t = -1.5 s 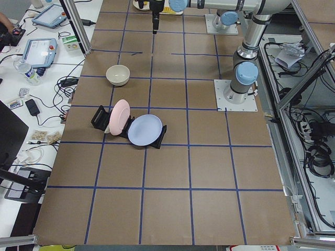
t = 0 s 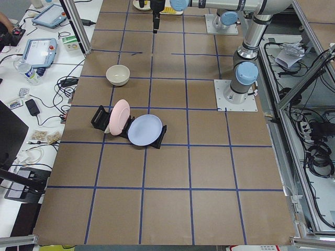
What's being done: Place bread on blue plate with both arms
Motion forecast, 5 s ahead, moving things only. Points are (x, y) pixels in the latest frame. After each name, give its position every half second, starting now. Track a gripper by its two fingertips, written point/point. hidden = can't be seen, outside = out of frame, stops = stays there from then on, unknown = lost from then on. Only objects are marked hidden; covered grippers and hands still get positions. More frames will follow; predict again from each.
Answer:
robot's left gripper: (155, 34)/(154, 24) (156, 34)/(155, 24) (157, 33)/(156, 23) (157, 33)/(156, 23) (157, 34)/(157, 24) (158, 34)/(157, 25) (155, 35)/(154, 25) (149, 53)/(144, 42) (155, 93)/(145, 82) (159, 129)/(150, 117) (158, 138)/(148, 126)

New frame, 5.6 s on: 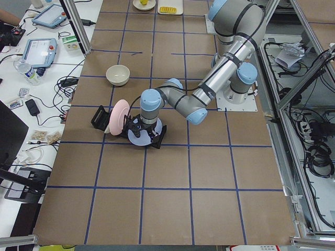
blue plate: (145, 130) (145, 130) (145, 130) (144, 129) (147, 130) (151, 126) (155, 114) (154, 86) (154, 57) (155, 50) (156, 49)
robot's left gripper: (152, 141)/(143, 129) (151, 143)/(145, 133) (152, 143)/(147, 137) (151, 143)/(148, 138) (155, 142)/(155, 142) (157, 138)/(157, 138) (167, 127)/(167, 127) (165, 96)/(165, 96) (155, 68)/(155, 68) (155, 57)/(155, 57) (155, 59)/(155, 57)
robot's right gripper: outside outside outside outside outside outside outside outside outside outside (168, 8)/(169, 2)

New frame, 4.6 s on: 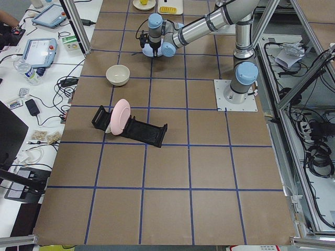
yellow ridged bread: (168, 10) (168, 10) (168, 10) (168, 10) (167, 7) (165, 5) (159, 9) (155, 30) (154, 38) (154, 46) (154, 48)
robot's left gripper: (155, 57)/(155, 57) (154, 59)/(154, 56) (149, 51)/(149, 41) (156, 34)/(156, 24) (160, 30)/(160, 21) (160, 32)/(160, 23) (160, 34)/(160, 26) (157, 37)/(157, 28) stops
robot's right gripper: (166, 3)/outside (168, 10)/(169, 4) (166, 14)/(168, 9) (166, 15)/(167, 11) (166, 11)/(166, 10) (164, 6)/(165, 5) (158, 11)/(158, 11) (154, 33)/(154, 32) (152, 48)/(153, 48) (153, 49)/(154, 45) (149, 42)/(151, 34)

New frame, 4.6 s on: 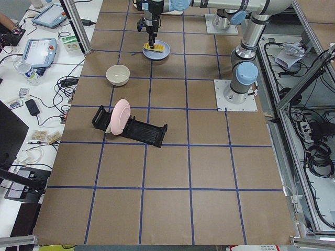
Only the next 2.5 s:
robot's right gripper: (153, 49)/(154, 44) (147, 35)/(150, 27) (151, 2)/outside outside stops

